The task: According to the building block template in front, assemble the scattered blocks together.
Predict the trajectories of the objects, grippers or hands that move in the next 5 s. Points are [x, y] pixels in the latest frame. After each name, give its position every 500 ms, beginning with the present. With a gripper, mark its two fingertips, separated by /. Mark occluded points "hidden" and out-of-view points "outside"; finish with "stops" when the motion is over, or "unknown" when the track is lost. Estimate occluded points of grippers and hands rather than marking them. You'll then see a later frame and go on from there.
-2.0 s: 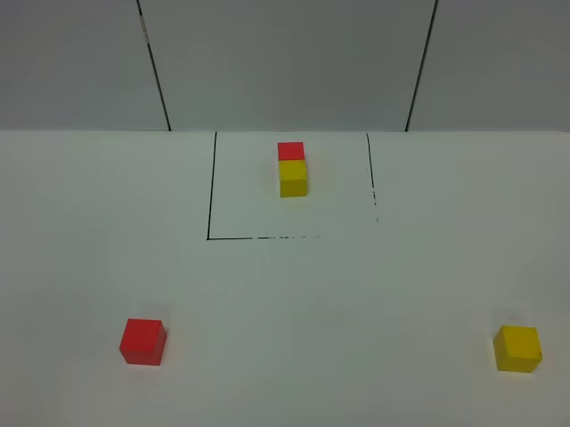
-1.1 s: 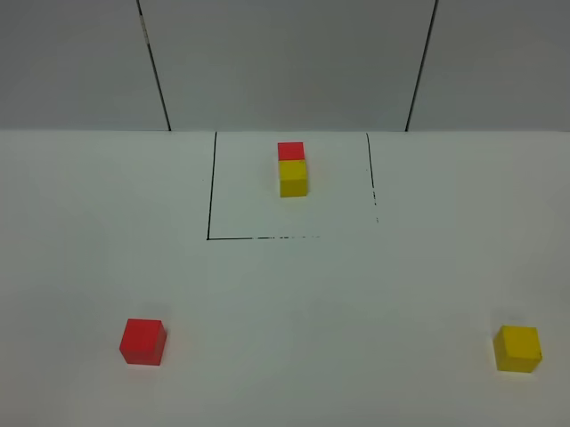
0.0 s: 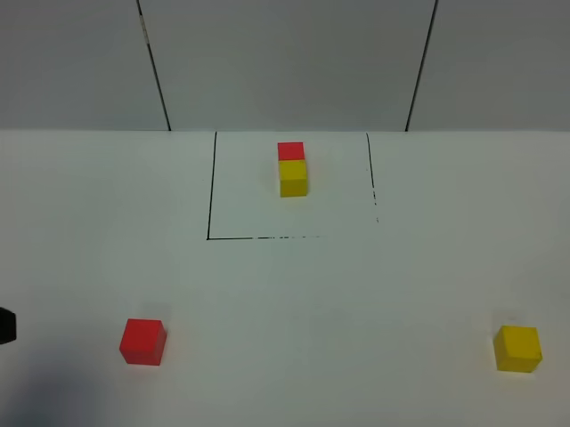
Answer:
red cube: [143, 342] [143, 342] [143, 342] [143, 342] [143, 342] [143, 342] hidden hidden hidden [277, 230] [299, 269]
left gripper: [0, 349]/[7, 339] [1, 337]/[81, 331] [40, 328]/[138, 329] [83, 339]/[173, 339] [103, 355]/[184, 354] [115, 361]/[176, 361] [122, 340]/[164, 346] [125, 298]/[158, 316] [157, 261]/[182, 289] [252, 234]/[269, 268] [292, 265]/[295, 302]

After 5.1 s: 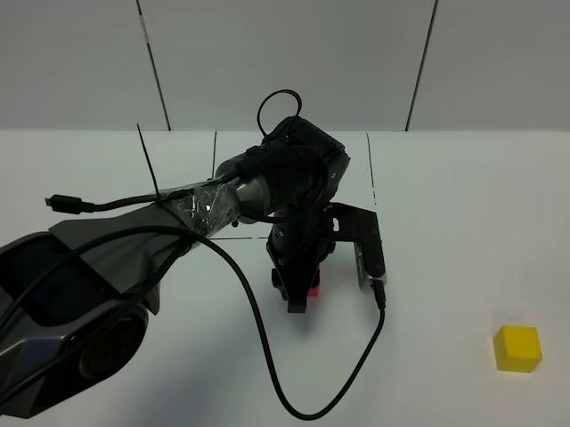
red cube: [303, 276] [312, 284] [313, 289] [307, 287] stops
left gripper: [297, 271]/[297, 309] [305, 278]/[305, 316] [307, 283]/[306, 322] [303, 279]/[300, 320] [308, 236]/[315, 296] [206, 149]/[233, 189] outside outside outside outside outside

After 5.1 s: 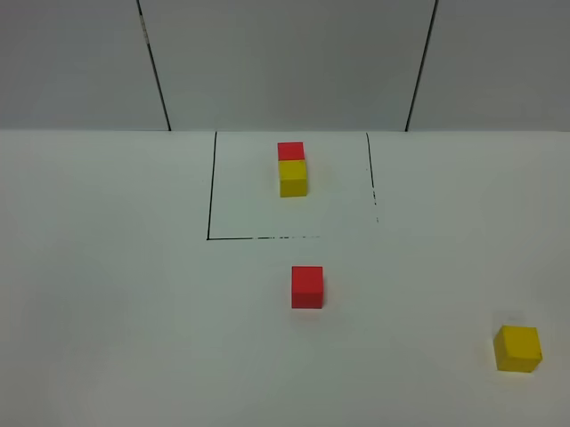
right gripper: outside outside outside outside outside outside outside outside outside [501, 338]/[566, 352] [472, 349]/[566, 359]

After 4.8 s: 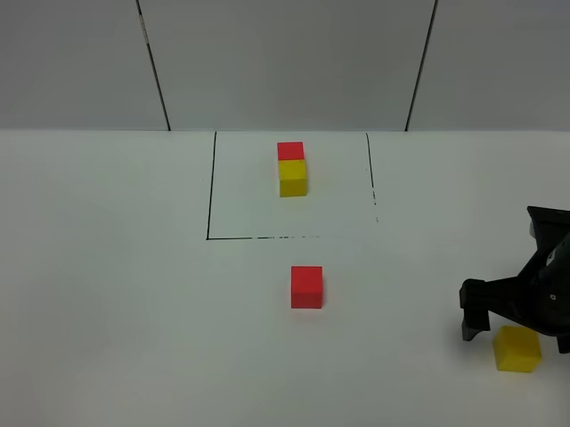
yellow cube: [517, 349] [517, 349] [517, 349] [517, 349] [517, 352] [481, 281] hidden [380, 281] [364, 286] [348, 288] [340, 288]
right gripper: [467, 339]/[563, 352] [478, 359]/[568, 365] [476, 368]/[564, 372] [481, 367]/[536, 373] [496, 375]/[535, 371] [459, 305]/[487, 278] [422, 298]/[427, 262] [389, 313]/[382, 275] [374, 319]/[367, 280] [359, 322]/[354, 283] [354, 322]/[350, 283]

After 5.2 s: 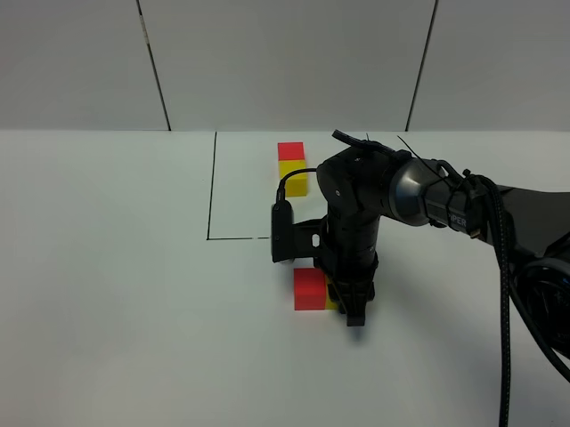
right gripper: [355, 322]/[350, 283] [351, 322]/[349, 270] [342, 295]/[348, 240] [387, 189]/[403, 146] [464, 110]/[487, 83] [549, 147]/[568, 134] [510, 152]/[547, 141] [377, 224]/[423, 185] [351, 309]/[357, 248] [339, 315]/[341, 254] [332, 321]/[332, 260]

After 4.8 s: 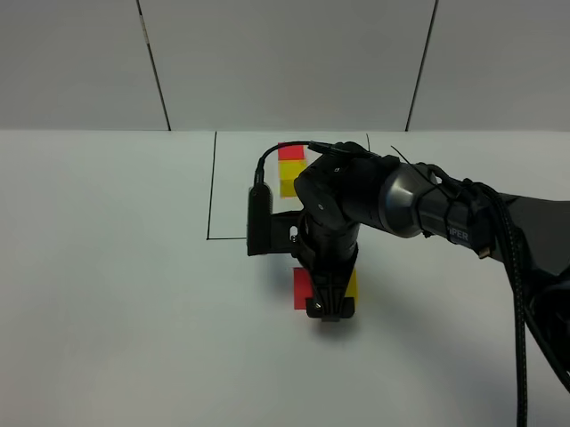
yellow cube: [341, 287] [341, 287] [341, 286] [340, 290] [333, 297] [318, 300] [314, 303] [316, 305] [318, 308] [317, 308] [313, 306]
right gripper: [330, 318]/[330, 258] [333, 325]/[333, 264] [330, 328]/[331, 269] [324, 333]/[326, 279] [314, 327]/[326, 285] [295, 304]/[330, 283] [291, 299]/[333, 286] [294, 302]/[335, 292] [297, 306]/[337, 298] [293, 307]/[344, 301] [284, 305]/[353, 303]

